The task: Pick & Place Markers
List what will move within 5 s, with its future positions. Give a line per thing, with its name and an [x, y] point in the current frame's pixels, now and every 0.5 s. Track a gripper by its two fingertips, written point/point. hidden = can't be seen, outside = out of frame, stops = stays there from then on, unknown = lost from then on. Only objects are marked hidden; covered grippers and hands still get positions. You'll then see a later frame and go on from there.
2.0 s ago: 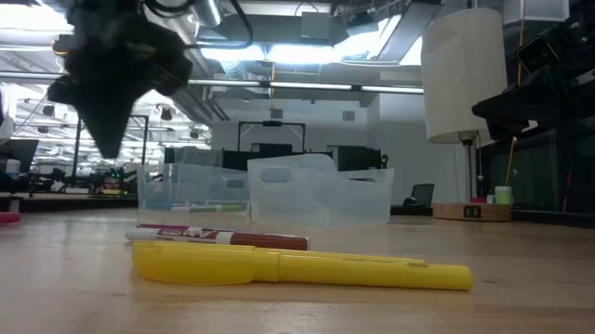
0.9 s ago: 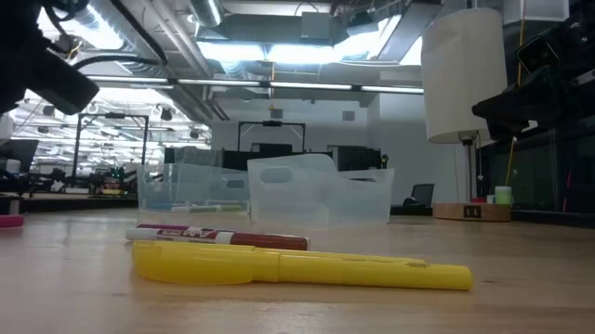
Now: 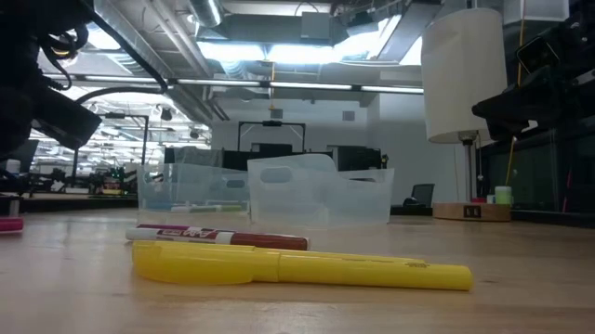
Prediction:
pink marker: [4, 224] [4, 224] [4, 224] [4, 224] [6, 215] [11, 202] [68, 184] [138, 165] [183, 146] [196, 138] [194, 150]
robot's left gripper: outside outside outside outside outside outside [81, 187]/[82, 187] [167, 163]/[168, 163] [203, 141]/[205, 140] [207, 130]/[208, 129] [203, 140]/[205, 140]

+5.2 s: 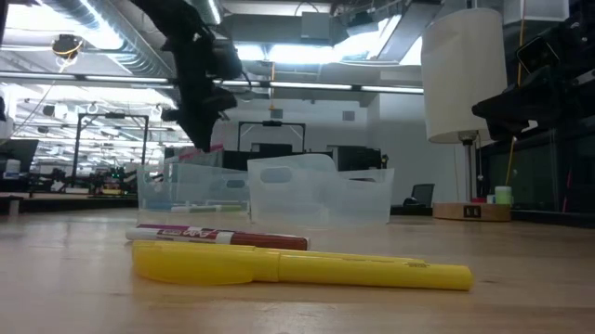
pink marker: [193, 155] [198, 171] [199, 190] [200, 202] stops
robot's left gripper: [201, 151]/[203, 151] [204, 170]/[206, 170] [204, 170]/[210, 169] [206, 170]/[209, 169] [208, 160]/[208, 160] [230, 119]/[230, 119] [238, 95]/[238, 95] [226, 69]/[226, 68] [226, 27]/[226, 27] [229, 6]/outside [229, 38]/[208, 10]

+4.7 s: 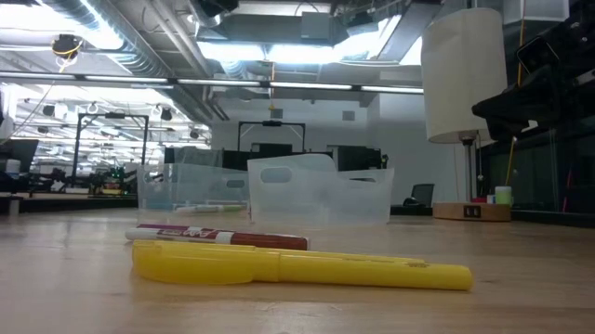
robot's left gripper: [232, 9]/outside [233, 72]/[212, 52] [223, 160]/[196, 156] [222, 184]/[192, 185] [229, 191]/[200, 194] [228, 198]/[199, 201] [232, 202]/[203, 205] [230, 212]/[200, 215] [205, 234]/[170, 239] [204, 234]/[169, 239] [201, 217]/[164, 218]

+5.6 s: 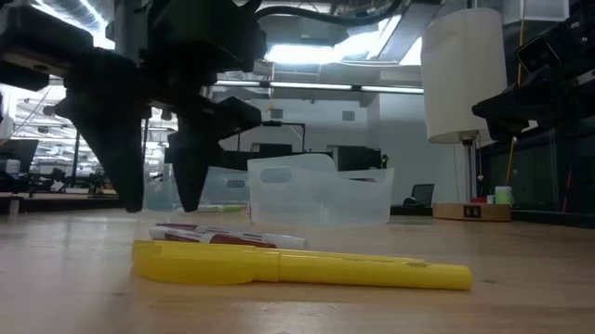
brown Expo marker: [212, 240] [212, 240] [189, 241] [185, 240] [186, 241] [185, 241] [183, 241] [176, 243] stops
purple Expo marker: [232, 237] [232, 237] [230, 237] [221, 238] [216, 239] [221, 239] stops
robot's left gripper: [189, 209]/[139, 210] [201, 214]/[150, 216] [185, 235]/[131, 241] [164, 238]/[143, 239] [153, 236]/[147, 236] [155, 235]/[148, 235] [177, 218]/[150, 217] [193, 199]/[166, 197] [209, 208]/[180, 207] [206, 215]/[164, 216] [194, 237]/[150, 241]

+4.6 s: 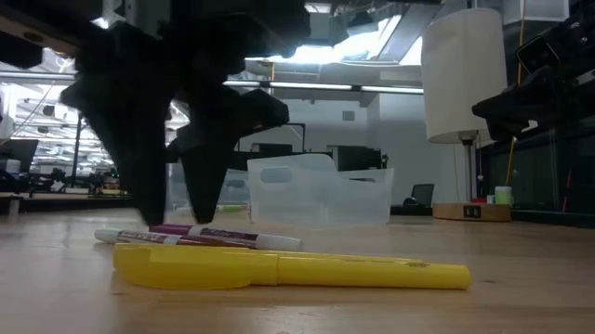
brown Expo marker: [173, 243] [173, 243] [173, 243] [173, 243] [173, 242] [173, 241] [170, 240] [170, 210] [181, 190] [195, 173] [209, 156]
robot's left gripper: [203, 219]/[160, 220] [202, 238]/[159, 243] [211, 246]/[169, 253] [207, 257]/[165, 266] [190, 263]/[175, 266] [183, 264]/[174, 266] [183, 257]/[174, 259] [180, 219]/[172, 220] [221, 182]/[215, 182] [218, 175]/[214, 175] [230, 154]/[228, 154]

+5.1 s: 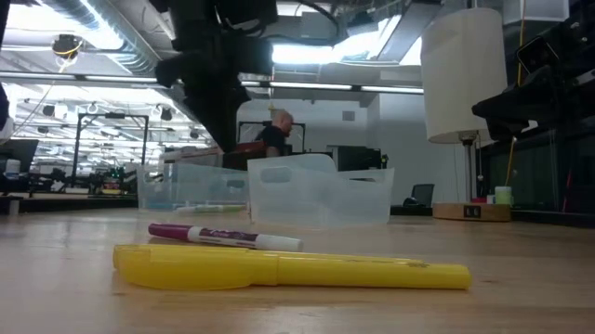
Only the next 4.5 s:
brown Expo marker: [212, 153] [209, 152] [206, 152] [202, 156] [197, 177] [191, 198] [189, 207] stops
robot's left gripper: [230, 152]/[228, 152] [236, 137]/[236, 137] [226, 141]/[227, 141] [213, 150]/[214, 150] [212, 169]/[213, 169] [209, 174]/[211, 174] [204, 174]/[209, 174] [213, 158]/[218, 157] [230, 142]/[227, 139] [232, 126]/[223, 121]

